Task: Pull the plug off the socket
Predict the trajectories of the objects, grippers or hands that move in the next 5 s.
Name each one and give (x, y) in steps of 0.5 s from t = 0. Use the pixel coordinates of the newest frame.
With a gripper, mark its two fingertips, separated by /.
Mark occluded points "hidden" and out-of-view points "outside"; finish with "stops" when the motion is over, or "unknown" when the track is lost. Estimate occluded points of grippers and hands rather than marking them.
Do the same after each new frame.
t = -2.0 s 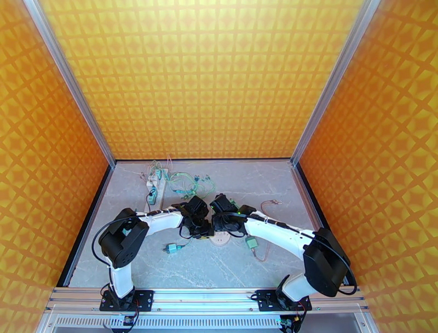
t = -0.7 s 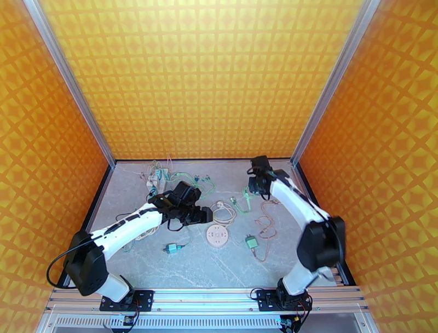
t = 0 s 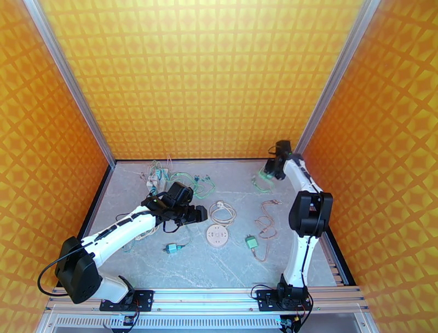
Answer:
green charger with green cable: (268, 175) (255, 195) stops
round pink socket: (217, 236) (217, 236) (217, 236) (217, 236) (217, 236) (217, 236) (217, 236) (219, 235) (228, 230) (235, 227) (235, 226)
left gripper: (205, 219)/(205, 209) (205, 219)/(205, 209) (190, 214)/(190, 204) (175, 208)/(175, 198) (162, 204)/(163, 195) (158, 204)/(163, 198) (154, 205)/(162, 202) (151, 206)/(162, 205) (151, 207)/(162, 206) (151, 207)/(162, 206) (152, 203)/(162, 203)
right gripper: (265, 172)/(272, 177) (252, 190)/(260, 197) (243, 193)/(248, 193) (233, 195)/(237, 190) (223, 200)/(224, 190) (210, 215)/(211, 205) (197, 229)/(197, 220) (188, 241)/(187, 231) (198, 237)/(197, 227) (206, 234)/(204, 224) (206, 231)/(204, 221)

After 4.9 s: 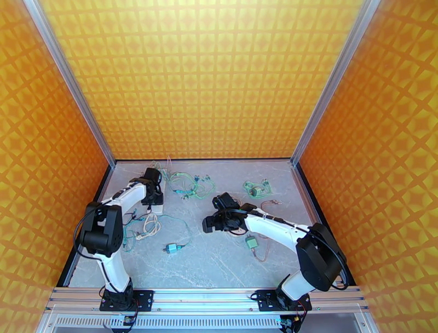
white power strip: (158, 191) (163, 192) (180, 199) (190, 204) (188, 206) (190, 206) (185, 207) stops
left gripper: (151, 203)/(162, 203) (155, 202)/(166, 202) (174, 210)/(184, 210) (184, 216)/(193, 216) (182, 217)/(192, 217) (183, 218)/(193, 218) (179, 219)/(190, 219) stops
right gripper: (205, 232)/(204, 222) (207, 229)/(205, 219) (208, 225)/(207, 215) (204, 220)/(204, 212) (195, 215)/(195, 208) (196, 212)/(196, 206) (197, 207)/(198, 201) (193, 208)/(194, 202) (191, 209)/(191, 203) stops

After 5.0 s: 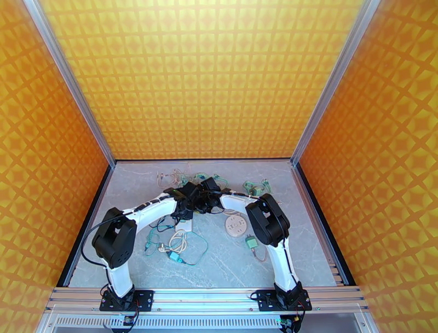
left gripper: (180, 219)/(190, 219) (163, 213)/(170, 210) (146, 211)/(152, 205) (131, 222)/(137, 214) (147, 220)/(154, 214) (163, 217)/(172, 214) (179, 215)/(190, 213) (178, 212)/(188, 211) (178, 212)/(188, 211) (178, 209)/(186, 206) (165, 203)/(172, 198)

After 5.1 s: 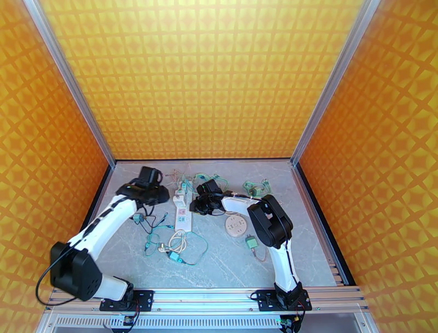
left gripper: (162, 201)/(169, 197) (155, 193)/(159, 186) (150, 174)/(156, 169) (127, 160)/(133, 154) (97, 174)/(103, 167) (87, 180)/(93, 173) (98, 189)/(104, 183) (122, 202)/(129, 196) (126, 207)/(137, 198) (136, 201)/(149, 190) (156, 199)/(164, 190)
right gripper: (190, 210)/(191, 205) (190, 210)/(191, 205) (190, 210)/(191, 205) (190, 210)/(191, 205) (190, 210)/(191, 205) (190, 210)/(191, 205) (190, 210)/(191, 205) (191, 211)/(191, 205) (192, 212)/(192, 206) (191, 204)/(192, 198) (190, 200)/(191, 194)

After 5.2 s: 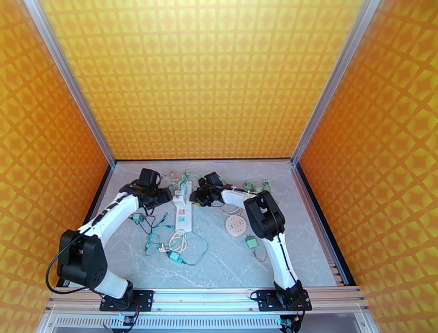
white charger: (179, 201) hidden hidden hidden hidden (178, 194) (161, 195) (154, 209) (157, 189) hidden hidden
left gripper: (164, 202)/(170, 193) (177, 207)/(185, 201) (176, 204)/(189, 202) (177, 204)/(189, 202) (177, 203)/(190, 203) (172, 193)/(185, 193) (156, 195)/(169, 194) (149, 208)/(163, 208) (152, 189)/(165, 188) (153, 179)/(165, 178) (152, 176)/(164, 176)

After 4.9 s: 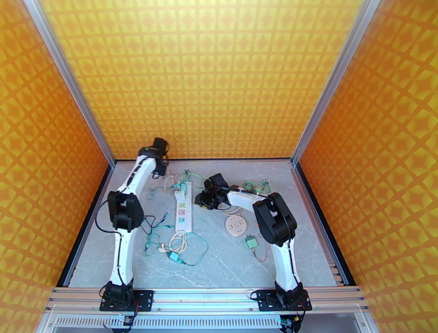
left gripper: (153, 174)/(165, 173) (146, 185)/(158, 185) (139, 196)/(152, 196) (135, 198)/(154, 198) (154, 192)/(171, 191) (166, 194)/(180, 193) (175, 198)/(188, 197) (174, 197)/(186, 197) (174, 197)/(186, 196) (175, 198)/(188, 198) (177, 199)/(189, 199)
right gripper: (195, 203)/(196, 198) (195, 203)/(195, 198) (194, 203)/(195, 198) (194, 203)/(194, 198) (193, 200)/(193, 194) (192, 198)/(192, 192) (191, 197)/(192, 191) (190, 195)/(190, 190) (189, 194)/(190, 189) (191, 197)/(192, 192) (192, 199)/(193, 194)

